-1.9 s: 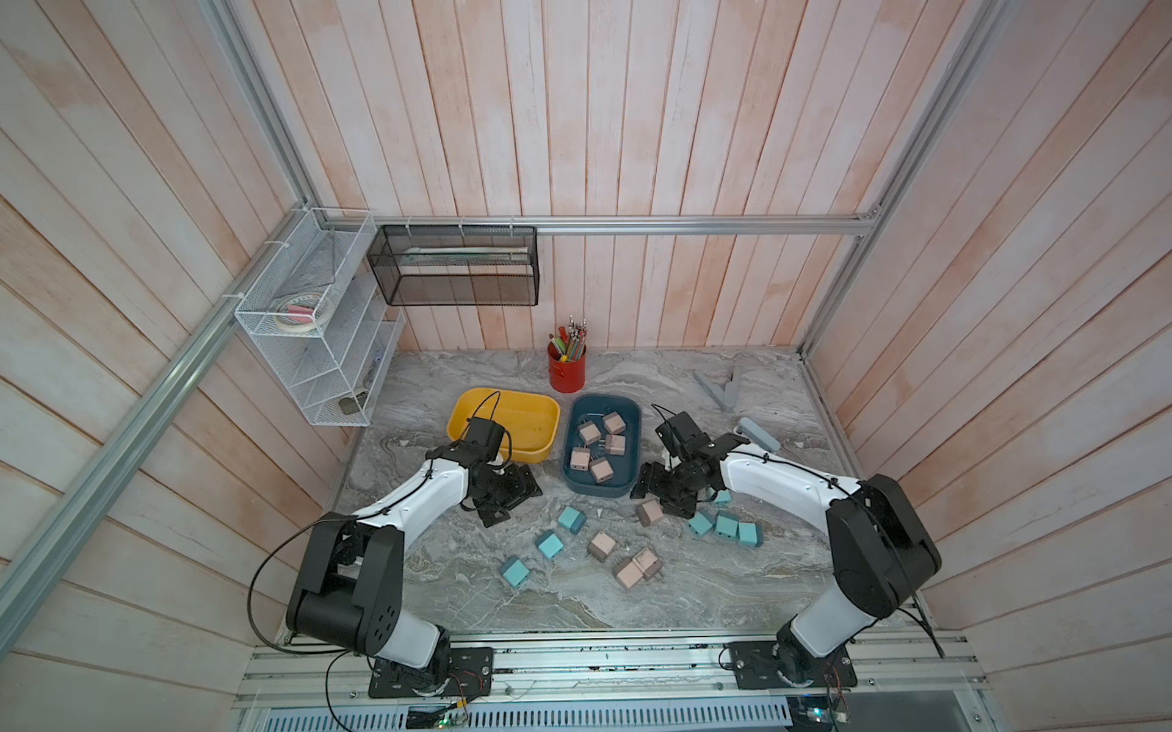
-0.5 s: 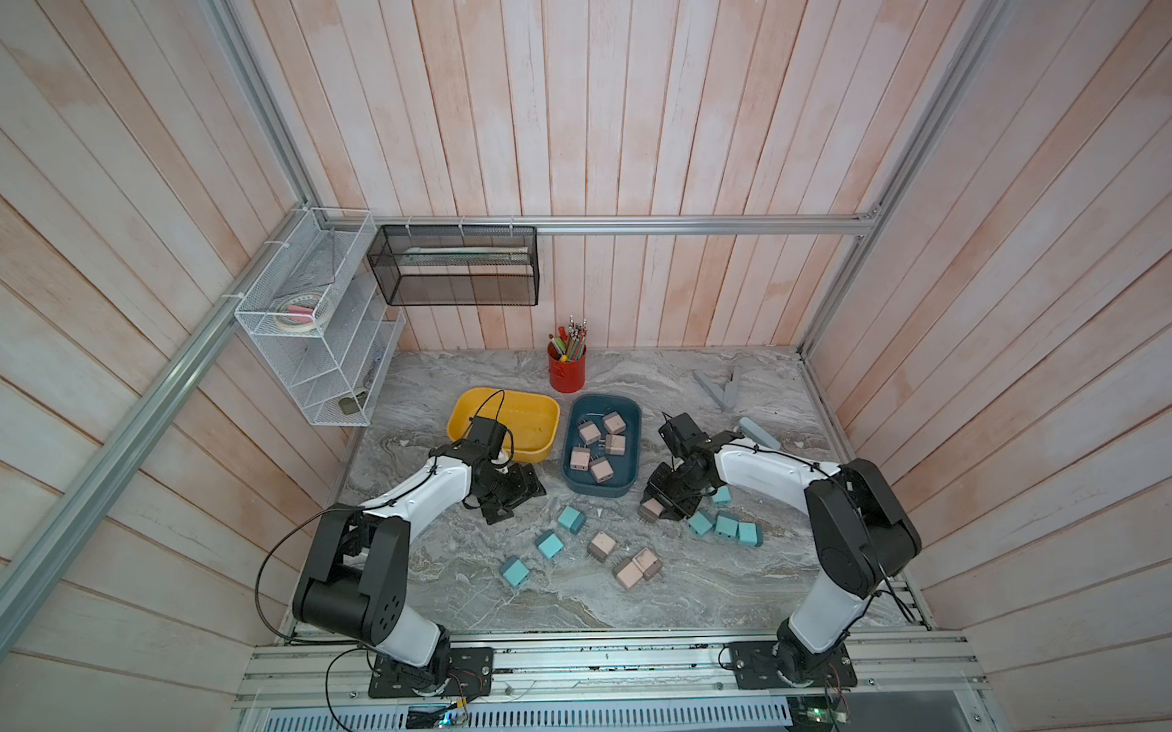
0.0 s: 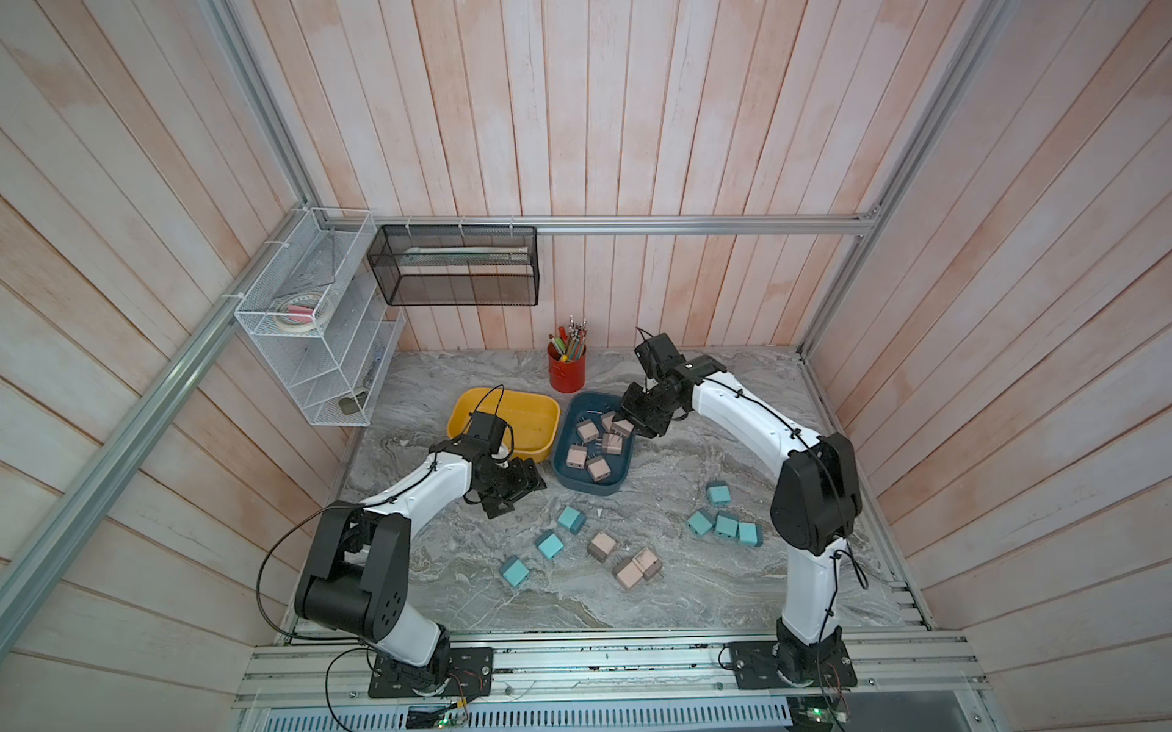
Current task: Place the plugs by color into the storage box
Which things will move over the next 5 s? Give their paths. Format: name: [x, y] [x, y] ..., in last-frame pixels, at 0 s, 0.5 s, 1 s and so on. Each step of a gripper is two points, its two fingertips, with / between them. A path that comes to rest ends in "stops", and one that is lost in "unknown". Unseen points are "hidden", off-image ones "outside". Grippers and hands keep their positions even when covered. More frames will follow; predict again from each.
pink plug: [601, 545] [601, 545] [601, 545] [601, 545] [601, 545] [596, 545] [589, 544] [596, 510] [605, 468] [615, 426] [617, 417]
robot's right gripper: [614, 420]/[630, 431] [597, 429]/[613, 437] [586, 435]/[603, 442] [601, 423]/[633, 429] [603, 530]/[634, 527] [588, 555]/[617, 552] [566, 541]/[595, 538] [578, 549]/[606, 542] [581, 545]/[599, 539] [592, 437]/[610, 435] [609, 414]/[625, 414]

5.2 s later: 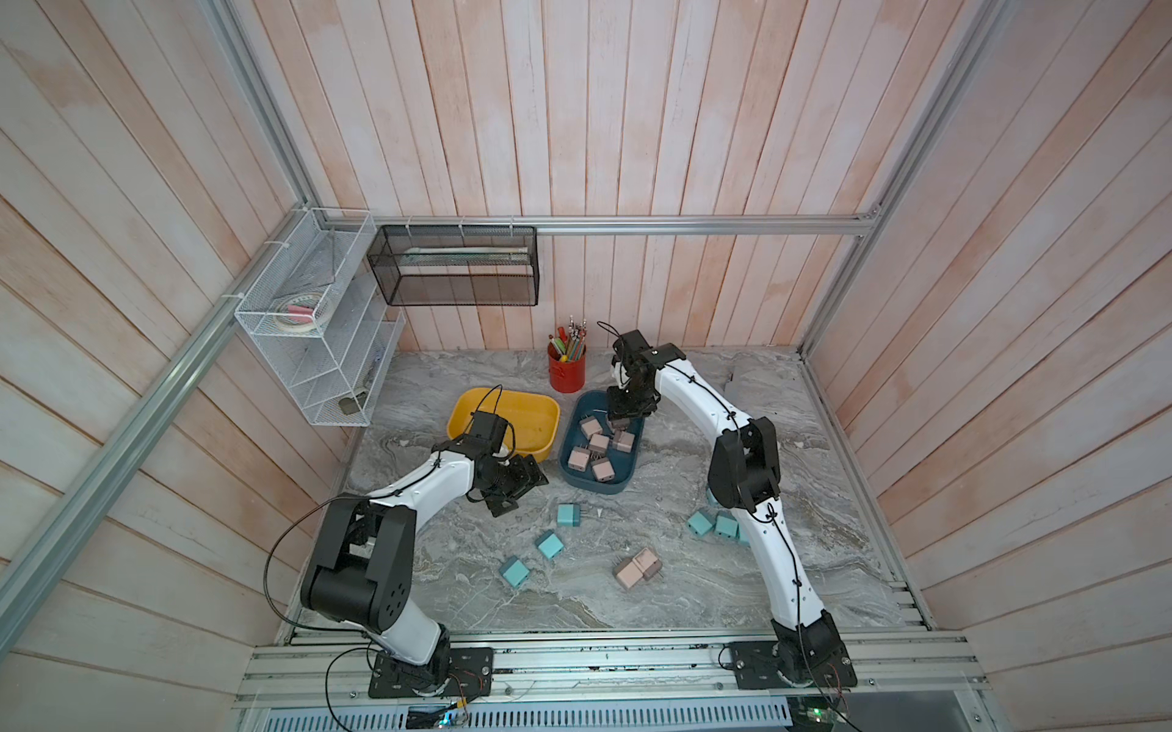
robot's right gripper: [609, 418]/[624, 417] [602, 416]/[629, 413] [622, 443]/[652, 435] [641, 556]/[669, 545] [632, 556]/[657, 544] [642, 559]/[672, 546] [637, 584]/[669, 574] [649, 597]/[682, 591] [651, 573]/[685, 566] [654, 565]/[673, 560] [621, 453]/[639, 449]

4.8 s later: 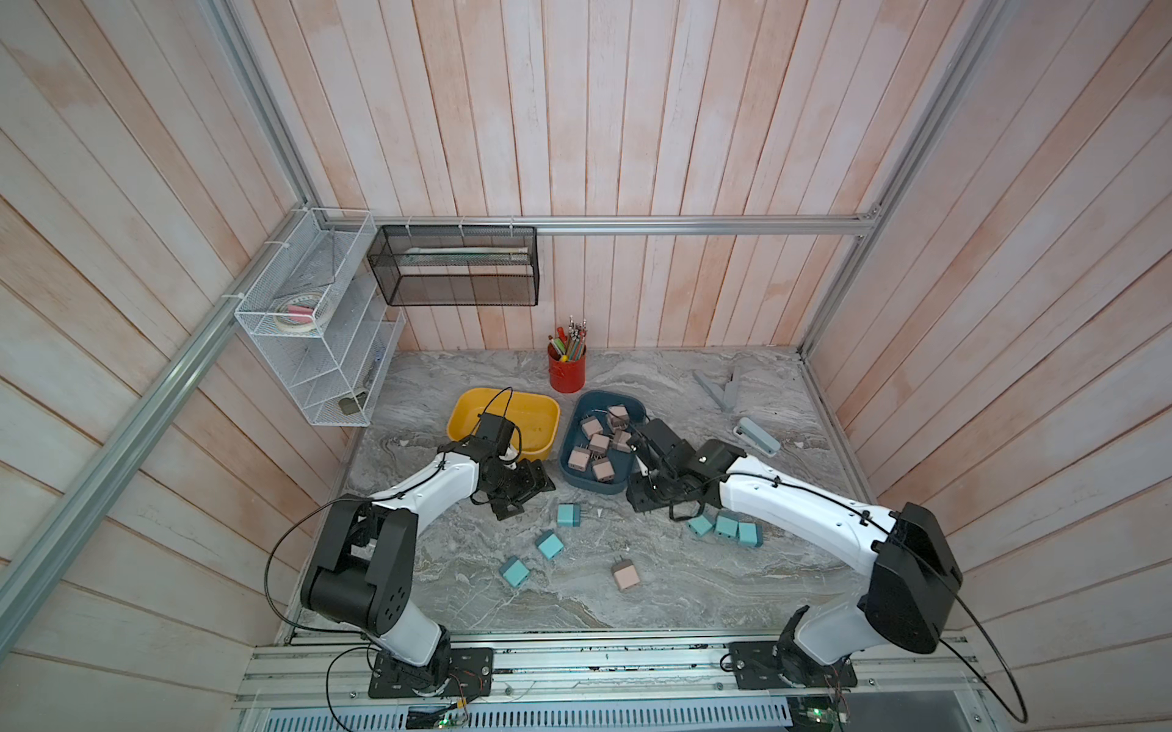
pink plug: [624, 575] [624, 575] [624, 575] [624, 575] hidden hidden hidden hidden hidden [599, 436] [599, 436]
robot's left gripper: [524, 508]/[554, 488] [519, 501]/[549, 481] [517, 503]/[547, 482] [517, 501]/[546, 480] [517, 503]/[547, 481] [515, 514]/[544, 492] [515, 513]/[545, 491] [516, 504]/[545, 482] [514, 501]/[544, 479] [515, 481]/[546, 461] [517, 480]/[547, 459]
robot's right gripper: [630, 497]/[649, 493] [606, 451]/[622, 446] [603, 455]/[621, 449] [593, 446]/[621, 435] [614, 586]/[642, 567] [607, 583]/[629, 569] [596, 542]/[614, 533] [599, 421]/[616, 416] [587, 438]/[602, 432] [588, 422]/[615, 413] [635, 412]/[658, 413]

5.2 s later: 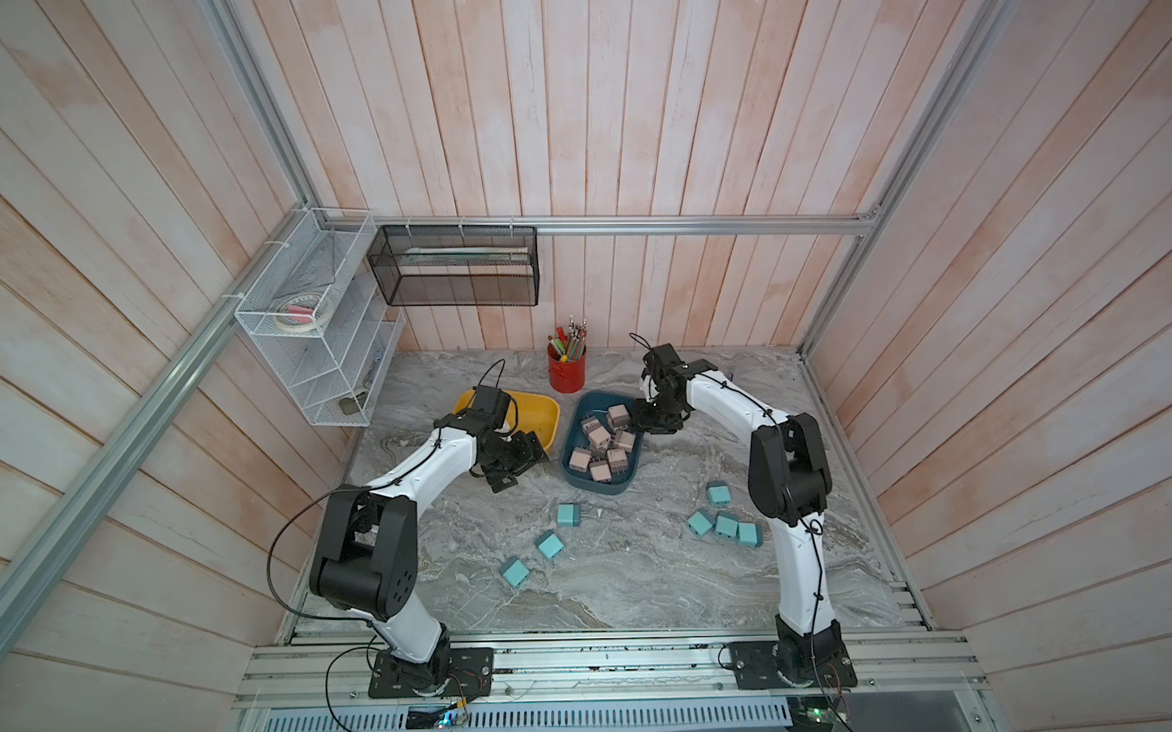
dark teal storage box: [604, 441] [641, 441] [692, 428] stops
yellow storage box: [504, 423] [504, 423] [504, 423] [504, 423] [504, 423] [520, 426] [547, 425] [553, 425] [556, 425] [563, 430] [569, 445]
pink plug: [623, 439] [652, 437] [701, 426] hidden [701, 426] stops
pink plug: [617, 417] [642, 416] [696, 404] hidden [696, 404] [696, 404] [696, 404] [696, 404] [696, 404] [696, 404] hidden
pink plug: [617, 459] [653, 456] [701, 445] [701, 445] [701, 445] [701, 445] hidden hidden hidden hidden [701, 445]
pink plug: [599, 436] [627, 441] [679, 434] stops
teal plug: [568, 514] [568, 514] [568, 514] [568, 514] [568, 514] [575, 512] [608, 503] [619, 505] [618, 508] [619, 475] [605, 431]
robot's left gripper: [517, 480]/[547, 459] [518, 474]/[548, 453] [498, 432]/[528, 413] [455, 405]/[486, 386] [445, 415]/[476, 404] [475, 421]/[501, 413] [501, 431]/[527, 423] [505, 430]/[529, 421] [506, 433]/[526, 427] [513, 458]/[527, 455] [518, 479]/[531, 477]
robot's right gripper: [631, 431]/[649, 432] [668, 426]/[671, 426] [709, 420]/[734, 423] [577, 470]/[603, 459] [571, 505]/[595, 493] [562, 516]/[586, 503] [601, 503]/[625, 495] [600, 503]/[624, 491] [599, 507]/[612, 499] [610, 474]/[625, 467] [585, 420]/[599, 414]

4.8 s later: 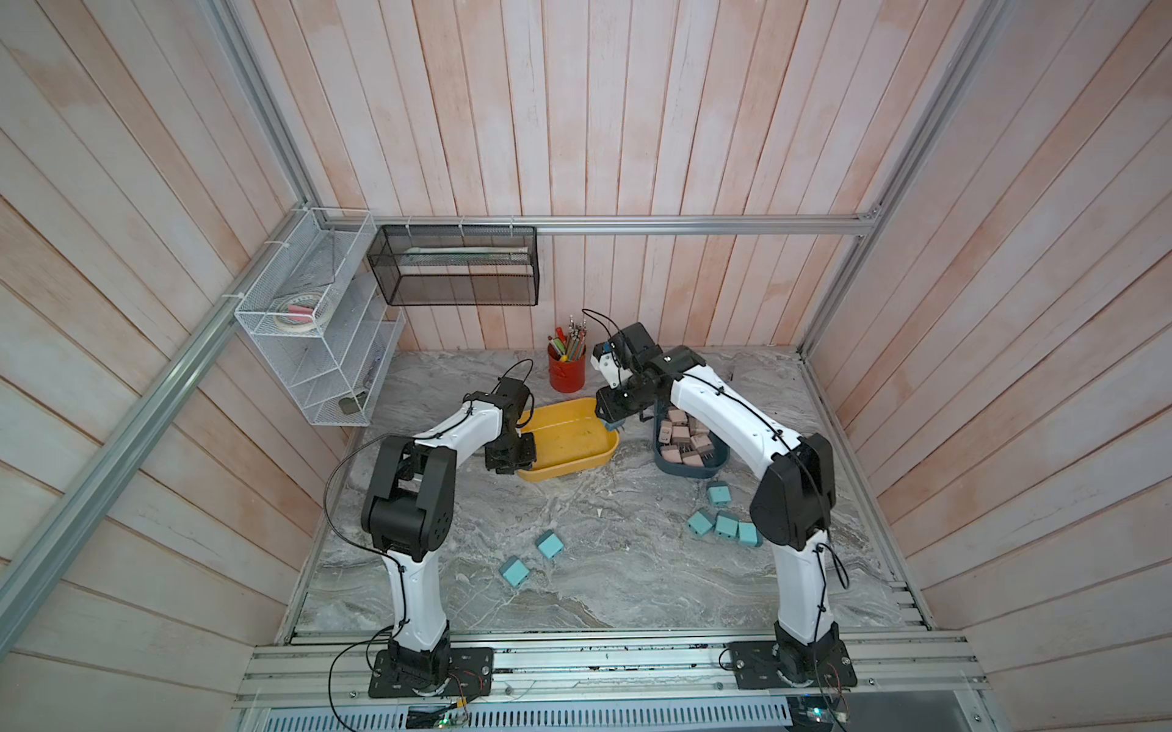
teal plug: [612, 421] [598, 445] [595, 459] hidden hidden hidden hidden [592, 457] stops
teal plug: [515, 571] [515, 571] [515, 571] [515, 571] [515, 571] [516, 574] [510, 565] [518, 489] [537, 448] [540, 459] [539, 461]
robot's left gripper: [514, 471]/[528, 469] [513, 481]/[536, 477] [512, 473]/[541, 465] [479, 468]/[514, 449] [493, 560]/[529, 535] [502, 592]/[533, 564] [498, 581]/[515, 567] [503, 498]/[520, 486] [528, 451]/[545, 442] [532, 461]/[548, 453] [528, 457]/[559, 443]
robot's right gripper: [596, 415]/[611, 409] [579, 446]/[593, 440] [576, 459]/[597, 449] [530, 503]/[556, 484] [556, 531]/[582, 516] [566, 512]/[594, 501] [569, 515]/[596, 503] [581, 500]/[608, 491] [594, 499]/[622, 491] stops

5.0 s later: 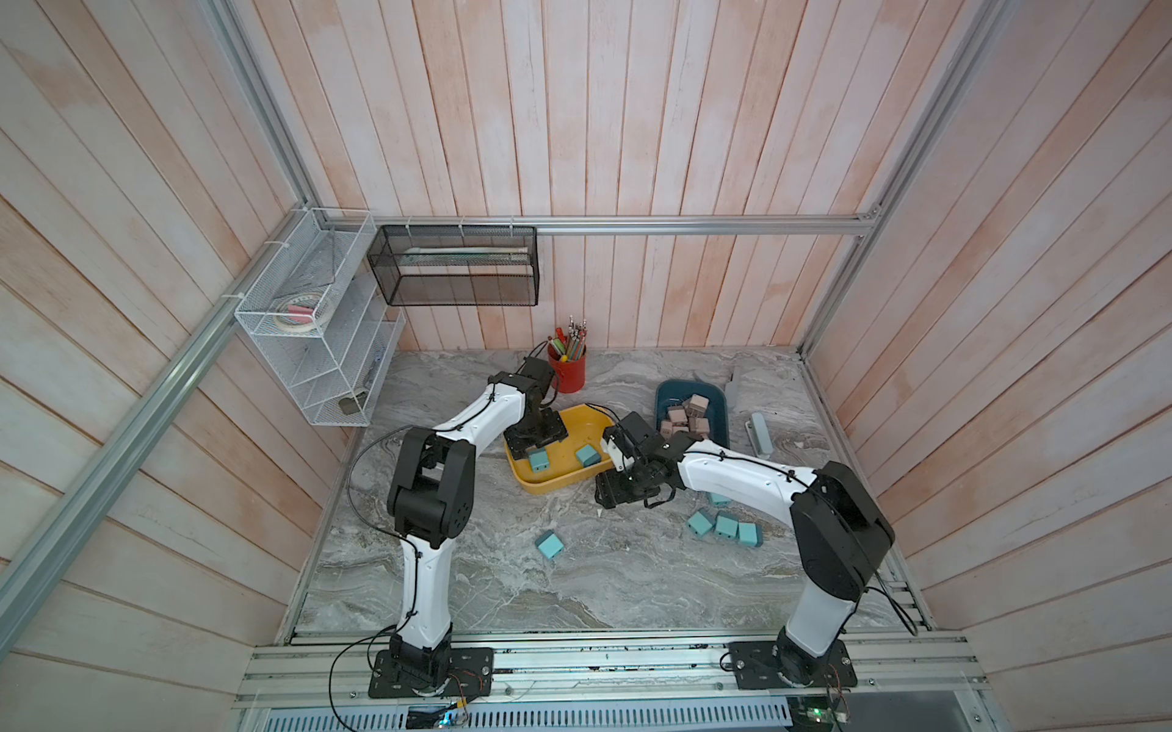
teal plug: [549, 544] [549, 544] [549, 544] [549, 546] [551, 532] [559, 472] [560, 442] stops
robot's left gripper: [528, 454]/[559, 440] [521, 486]/[553, 460] [529, 547]/[559, 518] [541, 562]/[565, 542] [541, 558]/[558, 547] [550, 467]/[567, 456] [555, 447]/[570, 437] [556, 453]/[571, 444] [556, 458]/[574, 447] [555, 456]/[580, 440] [548, 442]/[576, 424]
robot's right gripper: [596, 499]/[624, 492] [597, 498]/[625, 491] [597, 502]/[624, 496] [601, 507]/[628, 501] [601, 506]/[628, 500] [602, 500]/[629, 494] [604, 497]/[631, 491] [606, 497]/[633, 492] [608, 499]/[635, 494] [629, 482]/[658, 481] [707, 494]/[739, 508]

